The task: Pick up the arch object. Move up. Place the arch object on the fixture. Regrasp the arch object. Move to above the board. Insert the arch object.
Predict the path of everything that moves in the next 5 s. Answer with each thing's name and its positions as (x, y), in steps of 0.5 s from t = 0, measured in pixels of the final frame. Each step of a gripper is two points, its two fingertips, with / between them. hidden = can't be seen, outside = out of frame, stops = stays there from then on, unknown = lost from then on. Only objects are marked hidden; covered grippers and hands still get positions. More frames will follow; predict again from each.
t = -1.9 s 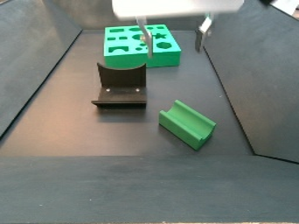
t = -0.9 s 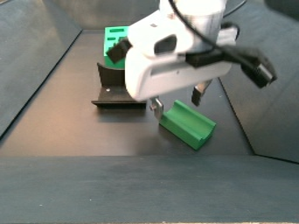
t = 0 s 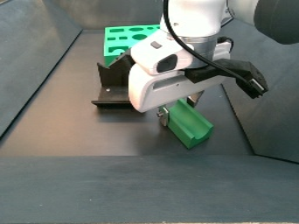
green arch block: (186, 123) (188, 116) (189, 108) (192, 94) (198, 71) (184, 56) (166, 43) (147, 31) (129, 29) (123, 28) (119, 26)
gripper: (170, 120)/(183, 115) (169, 120)/(182, 114) (168, 115)/(182, 110) (169, 95)/(184, 90) (172, 70)/(188, 66) (171, 46)/(189, 43) (149, 33)/(167, 32) (135, 29)/(152, 29) (121, 27)/(139, 28) (110, 23)/(128, 24) (111, 20)/(129, 21)

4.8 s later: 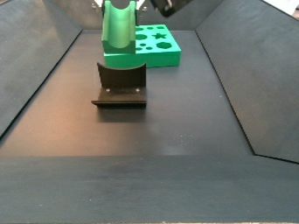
green arch block: (119, 27) (120, 25) (123, 59) (121, 80) stops
gripper: (111, 21)/(129, 22) (111, 21)/(129, 22) (113, 48)/(129, 47) (113, 72)/(128, 71) (113, 72)/(128, 72) (101, 60)/(135, 60) (95, 34)/(134, 35) (97, 6)/(136, 5) (98, 7)/(136, 5) stops

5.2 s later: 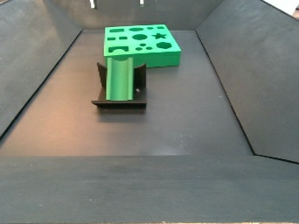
green arch block: (120, 80) (120, 80) (120, 80) (120, 80) (120, 80) (120, 80) (118, 72) (113, 50) (108, 28) hidden hidden
gripper: (98, 9)/(139, 6) (98, 7)/(140, 5) (97, 7)/(139, 4) (104, 37)/(142, 33) (106, 63)/(142, 59) (106, 76)/(140, 73) (112, 75)/(133, 74) (109, 55)/(126, 53) (101, 27)/(118, 25) outside outside

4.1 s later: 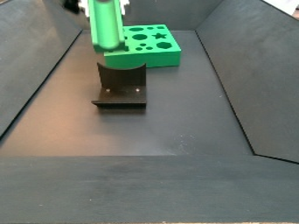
green arch block: (107, 23) hidden hidden hidden hidden hidden hidden hidden (130, 6) (124, 16) (115, 29)
gripper: (99, 20)/(117, 19) outside outside outside outside outside outside outside outside (116, 12)/(129, 12) (108, 24)/(121, 23)

